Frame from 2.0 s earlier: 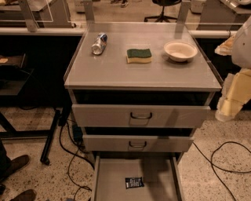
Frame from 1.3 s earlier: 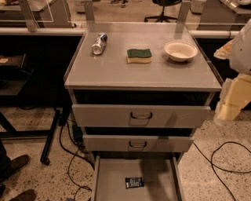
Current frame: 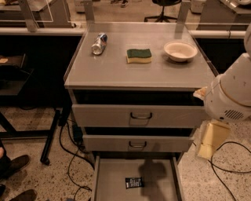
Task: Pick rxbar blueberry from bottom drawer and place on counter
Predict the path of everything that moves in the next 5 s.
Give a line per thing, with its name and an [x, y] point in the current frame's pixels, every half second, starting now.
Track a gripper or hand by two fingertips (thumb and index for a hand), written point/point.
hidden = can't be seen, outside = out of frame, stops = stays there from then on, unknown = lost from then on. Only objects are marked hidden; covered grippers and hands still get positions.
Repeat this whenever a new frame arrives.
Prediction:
robot gripper: [194, 95]/[200, 158] [177, 113]/[183, 172] [168, 125]/[174, 182] [165, 132]/[171, 187] [162, 137]/[167, 190] [160, 142]/[164, 191] [162, 146]/[165, 190] [162, 147]/[165, 190] [162, 149]/[165, 190] [160, 152]/[163, 191] [154, 158]/[156, 196]
human hand: [2, 148]/[0, 152] [4, 145]/[0, 148] outside [3, 147]/[0, 151] [6, 149]/[0, 152] [9, 150]/[0, 153] outside [6, 154]/[1, 158] [18, 155]/[6, 158] outside [4, 155]/[0, 159]

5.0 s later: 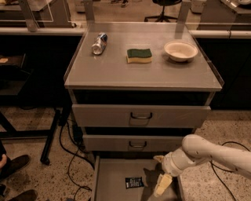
robot gripper: [154, 158]/[156, 196] [150, 162]/[151, 199] [148, 163]/[149, 199] [146, 165]/[146, 199] [147, 166]/[145, 199] [147, 167]/[144, 199] [144, 167]/[141, 198] [143, 166]/[139, 197] [140, 163]/[135, 194] [138, 164]/[134, 194] [135, 167]/[131, 197]

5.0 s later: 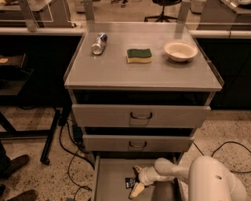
dark blue snack bar: [135, 183] [135, 183] [135, 182] [135, 182] [135, 181] [136, 180] [136, 180] [136, 181] [135, 187] [135, 189] [137, 185]
robot gripper: [135, 167]/[131, 197] [135, 169]/[131, 198] [135, 169]/[131, 199] [135, 169]/[130, 197] [134, 169]/[130, 190] [134, 170]/[130, 183] [134, 170]/[130, 182] [133, 173]/[130, 183] [132, 178]/[130, 184] [132, 180]/[131, 184] [134, 177]/[134, 180]

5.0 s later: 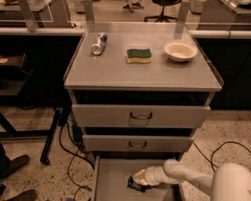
dark blue snack bar: [137, 185] [139, 181] [142, 179] [145, 177] [147, 174] [149, 170] [151, 164] [152, 164] [154, 153] [158, 139] [161, 133]
robot gripper: [134, 177]/[134, 180] [136, 174]/[136, 177] [139, 171]/[139, 175] [142, 169]/[142, 173] [144, 165]/[144, 169] [146, 162]/[146, 166] [149, 157]/[149, 161] [149, 156]/[149, 159] [151, 145]/[151, 149] [155, 131]/[155, 135] [156, 125]/[156, 129]

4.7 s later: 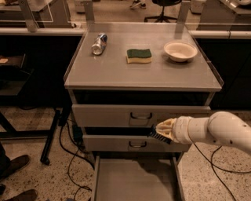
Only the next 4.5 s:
dark blue snack bar: [160, 134] [161, 132] [167, 121] [175, 104] [181, 94] [186, 85] [190, 77] [163, 161] [158, 160] [158, 160]
robot gripper: [156, 126]/[156, 131] [156, 125]/[156, 129] [163, 112]/[163, 116] [172, 95]/[172, 100] [177, 85]/[177, 90] [182, 75]/[182, 80] [188, 65]/[188, 69] [178, 54]/[178, 58] [175, 49]/[176, 54] [177, 51]/[178, 55]

